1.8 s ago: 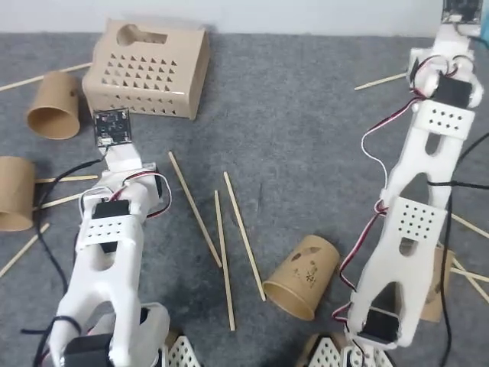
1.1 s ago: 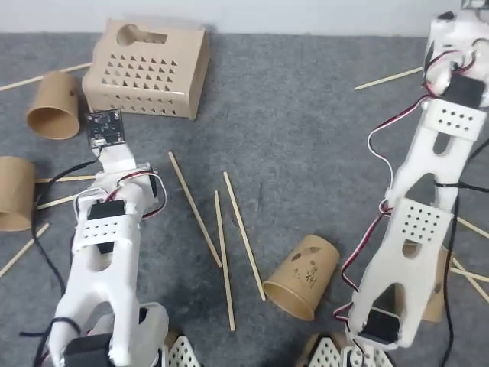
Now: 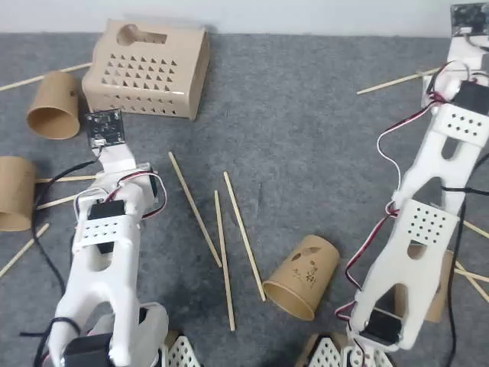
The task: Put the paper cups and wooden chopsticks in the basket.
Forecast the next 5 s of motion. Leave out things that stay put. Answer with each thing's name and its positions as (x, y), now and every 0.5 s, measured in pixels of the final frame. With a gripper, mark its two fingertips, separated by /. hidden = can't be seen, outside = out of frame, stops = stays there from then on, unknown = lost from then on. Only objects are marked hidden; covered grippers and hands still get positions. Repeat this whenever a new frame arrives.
wooden chopstick: (408, 78) (413, 89) (413, 89) (413, 89) (413, 89) (413, 89) (412, 99) (412, 135) (412, 147) (411, 149) (409, 156)
wooden chopstick: hidden hidden (450, 93) (410, 107) (370, 124) (369, 127) (369, 130) (380, 157) (384, 167) (383, 170) (382, 182)
right gripper: (452, 81)/(444, 80) (469, 88)/(462, 86) (478, 79)/(469, 76) (477, 71)/(465, 67) (465, 73)/(451, 69) (407, 93)/(398, 92) (387, 112)/(379, 112) (394, 145)/(385, 145) (418, 149)/(410, 148) (443, 150)/(435, 148) (446, 180)/(438, 178)

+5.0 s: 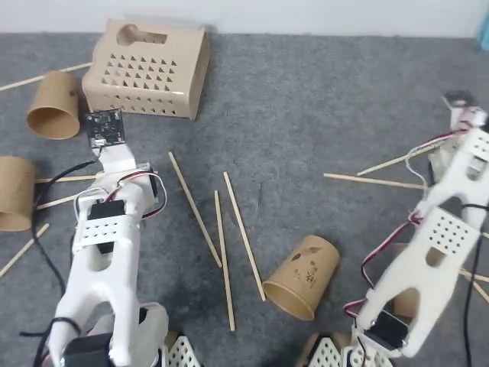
wooden chopstick: (409, 156) (409, 156) (409, 156) (412, 178) (420, 191) (427, 202) stops
brown paper cup: (418, 281) (418, 281) (418, 281) (418, 281) (417, 281) (415, 286) (413, 312) hidden (429, 333) stops
left gripper: (125, 191)/(132, 190) (125, 191)/(132, 190) (125, 191)/(132, 190) (125, 191)/(132, 190) (125, 191)/(132, 190) (119, 189)/(127, 187) (94, 178)/(101, 175) (71, 161)/(79, 157) (48, 137)/(56, 133) (47, 102)/(55, 98) (73, 97)/(80, 93)
right gripper: (445, 182)/(436, 180) (468, 153)/(459, 150) (443, 148)/(435, 146) (443, 177)/(435, 175) (455, 192)/(447, 189) (457, 215)/(449, 211) (421, 273)/(413, 269) (411, 288)/(403, 284) (406, 284)/(398, 279) (402, 281)/(394, 277) (402, 281)/(394, 277)

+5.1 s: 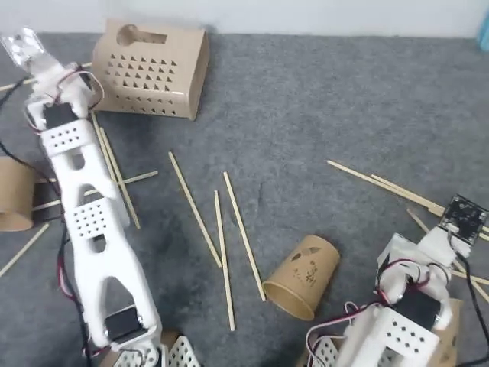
beige plastic basket: (147, 70) (168, 71) (189, 72) (206, 73) (206, 73) (206, 72) (209, 68) (214, 62) stops
left gripper: (78, 96)/(86, 92) (99, 93)/(107, 90) (121, 91)/(129, 87) (134, 87)/(142, 84) (124, 84)/(132, 80) (146, 91)/(156, 84) (157, 88)/(168, 79) (165, 83)/(175, 75) (164, 76)/(175, 70) (165, 90)/(178, 83) (162, 110)/(176, 102)

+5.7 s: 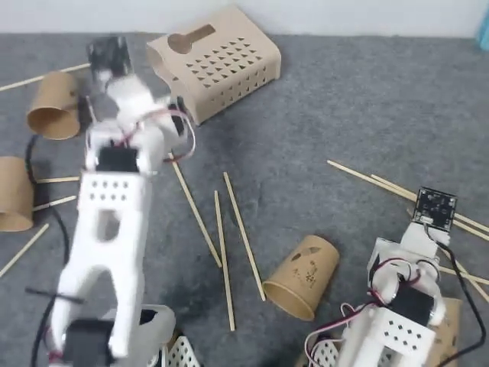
beige plastic basket: (216, 63) (216, 63) (216, 62) (213, 61) (210, 60) (212, 65) (212, 70) (212, 72) (211, 80) (210, 87) (223, 98)
left gripper: (157, 139)/(174, 130) (176, 130)/(195, 113) (194, 120)/(217, 97) (200, 112)/(222, 91) (192, 104)/(206, 85) (180, 100)/(194, 64) (174, 111)/(196, 73) (183, 115)/(215, 83) (194, 108)/(219, 87) (206, 101)/(223, 90) (217, 99)/(247, 91)

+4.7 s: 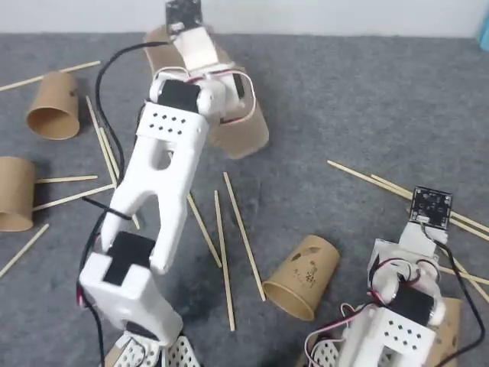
beige plastic basket: (210, 90) (231, 103) (252, 116) (285, 127) (293, 129) (293, 129) (293, 129) (295, 123) (298, 111) (301, 100) (303, 94)
left gripper: (210, 98)/(225, 92) (221, 100)/(261, 90) (232, 103)/(298, 89) (244, 94)/(314, 73) (196, 83)/(265, 54) (133, 103)/(185, 84) (110, 149)/(147, 138) (114, 178)/(147, 169) (119, 188)/(152, 180) (124, 198)/(158, 190) (125, 200)/(159, 193)
right gripper: (396, 278)/(388, 275) (396, 278)/(388, 275) (396, 278)/(388, 275) (395, 280)/(387, 276) (398, 279)/(390, 276) (408, 248)/(399, 244) (387, 194)/(375, 186) (366, 153)/(352, 144) (359, 129)/(346, 123) (351, 104)/(340, 101) (343, 92)/(331, 90)

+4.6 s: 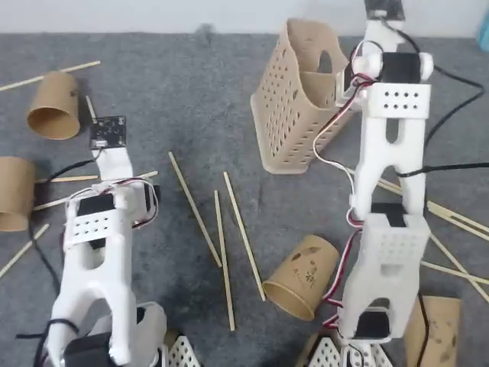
beige plastic basket: (302, 98) (303, 93) (303, 94) (302, 95) (298, 110) (294, 124) (291, 133) stops
left gripper: (125, 200)/(159, 193) (125, 200)/(159, 193) (125, 200)/(159, 193) (125, 200)/(159, 193) (126, 200)/(160, 193) (128, 200)/(161, 193) (128, 200)/(162, 193) (105, 197)/(134, 186) (68, 181)/(90, 165) (67, 154)/(85, 138) (66, 135)/(82, 122)
right gripper: (350, 99)/(339, 96) (341, 90)/(329, 89) (348, 104)/(335, 98) (336, 112)/(327, 107) (343, 110)/(333, 108) (350, 109)/(340, 108) (368, 116)/(351, 114) (392, 166)/(376, 163) (396, 211)/(381, 209) (374, 223)/(360, 222) (369, 229)/(355, 226)

